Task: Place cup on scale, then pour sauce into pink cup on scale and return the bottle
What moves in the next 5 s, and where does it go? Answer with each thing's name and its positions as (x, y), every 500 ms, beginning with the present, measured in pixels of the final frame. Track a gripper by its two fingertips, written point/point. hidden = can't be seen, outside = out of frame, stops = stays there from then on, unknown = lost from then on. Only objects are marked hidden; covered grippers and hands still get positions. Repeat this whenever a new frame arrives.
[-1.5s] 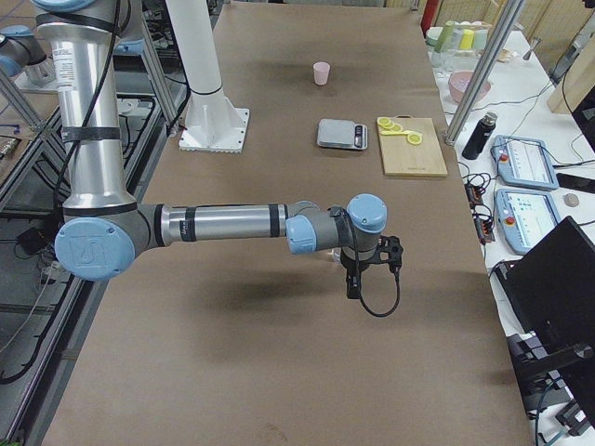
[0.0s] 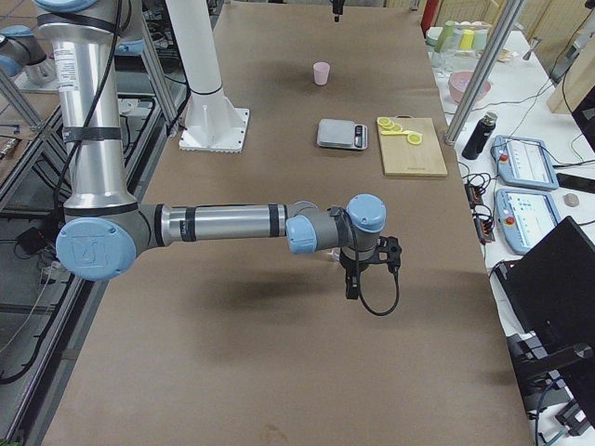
pink cup: (321, 73) (321, 73) (321, 73) (321, 73) (321, 73) (321, 73) (321, 73) (322, 73) (324, 77) (329, 84) (332, 93)
robot's left gripper: (340, 18)/(336, 25) (331, 36)/(328, 44) (324, 51)/(322, 59) (321, 55)/(320, 63) (321, 59)/(319, 67) (322, 62)/(321, 69) (323, 65)/(322, 71) (322, 68)/(322, 70) (325, 71)/(325, 71) (329, 77)/(329, 77) (328, 91)/(329, 92)

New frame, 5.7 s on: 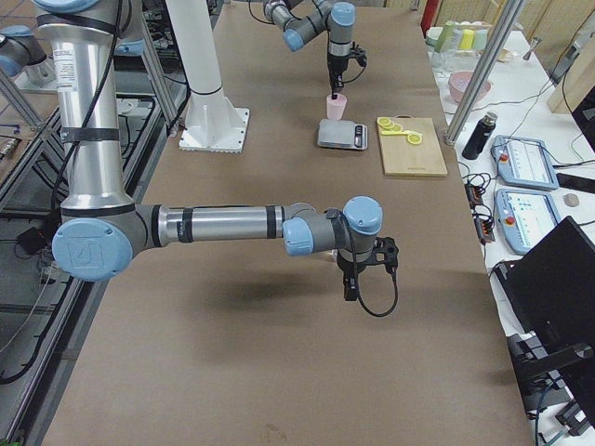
pink cup: (336, 107) (334, 112) (333, 117) (331, 123) stops
robot's left gripper: (334, 102)/(334, 102) (334, 108)/(334, 108) (330, 112)/(330, 113) (329, 116)/(329, 117) (329, 117)/(330, 117) (330, 115)/(330, 118) (334, 98)/(337, 108) (344, 68)/(344, 78) (353, 43)/(350, 52) (353, 35)/(348, 43) (351, 34)/(346, 42)
robot's right gripper: (346, 268)/(348, 297) (346, 268)/(348, 297) (346, 268)/(348, 297) (345, 268)/(348, 298) (345, 268)/(348, 298) (345, 268)/(348, 298) (347, 267)/(349, 296) (346, 261)/(351, 290) (336, 265)/(345, 293) (319, 247)/(326, 275) (311, 240)/(315, 269)

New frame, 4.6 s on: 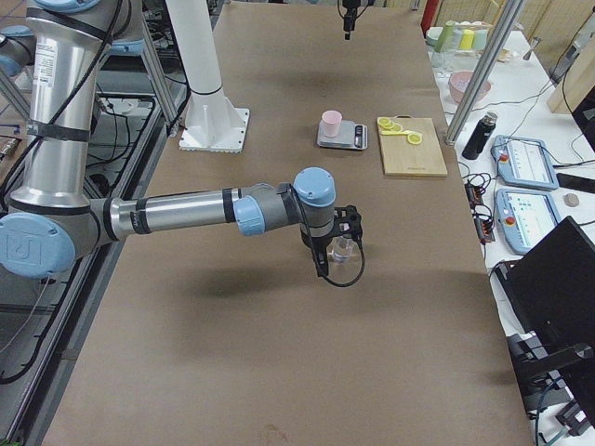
robot's right gripper: (316, 244)/(322, 273) (311, 241)/(315, 269) (312, 238)/(317, 266) (311, 231)/(316, 256) (314, 236)/(320, 260) (319, 233)/(325, 256) (324, 231)/(331, 254) (326, 238)/(333, 261) (327, 234)/(334, 256) stops

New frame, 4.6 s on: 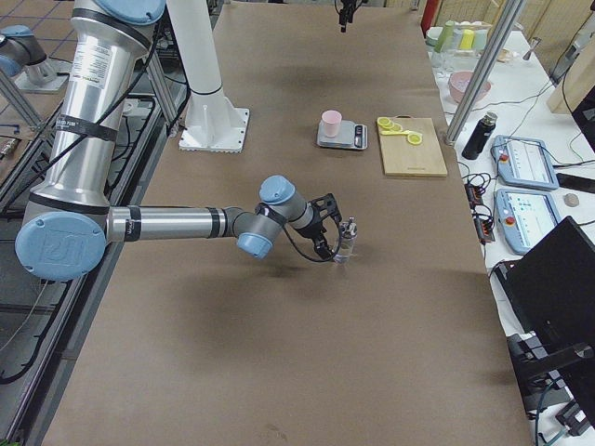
robot's right gripper: (325, 234)/(332, 256) (326, 235)/(333, 256) (327, 234)/(334, 255) (330, 231)/(336, 253) (331, 234)/(337, 255) (336, 235)/(341, 257) (340, 240)/(345, 261) (339, 239)/(344, 260) (339, 235)/(344, 255) stops

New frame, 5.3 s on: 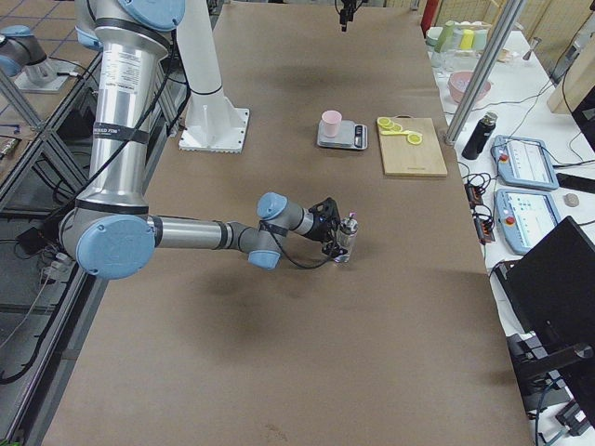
robot's right gripper: (340, 232)/(346, 253) (333, 235)/(339, 258) (331, 241)/(337, 263) (335, 236)/(341, 257) (338, 232)/(345, 252) (339, 234)/(346, 253) (341, 238)/(348, 258) (345, 241)/(351, 261) (348, 240)/(354, 258) stops

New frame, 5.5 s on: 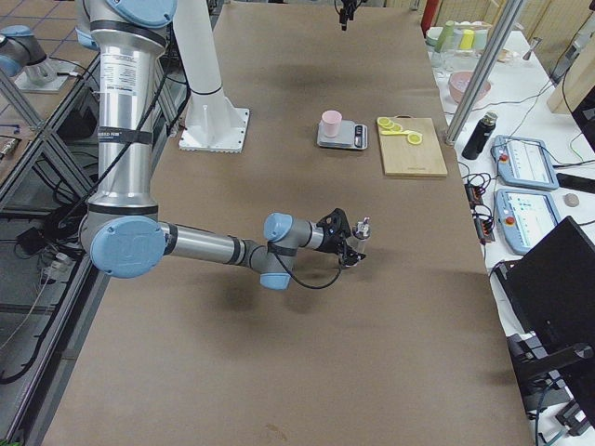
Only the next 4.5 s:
clear glass sauce bottle with metal spout: (356, 243) (361, 229) (365, 214) (365, 197) (361, 180) (357, 163) (352, 148) (347, 133) (341, 127) (336, 124)
robot's right gripper: (359, 241)/(364, 257) (364, 235)/(369, 251) (369, 216)/(375, 230) (370, 201)/(377, 212) (366, 186)/(373, 195) (360, 165)/(366, 174) (356, 146)/(361, 154) (350, 139)/(355, 145) (344, 137)/(349, 142) (339, 135)/(344, 138)

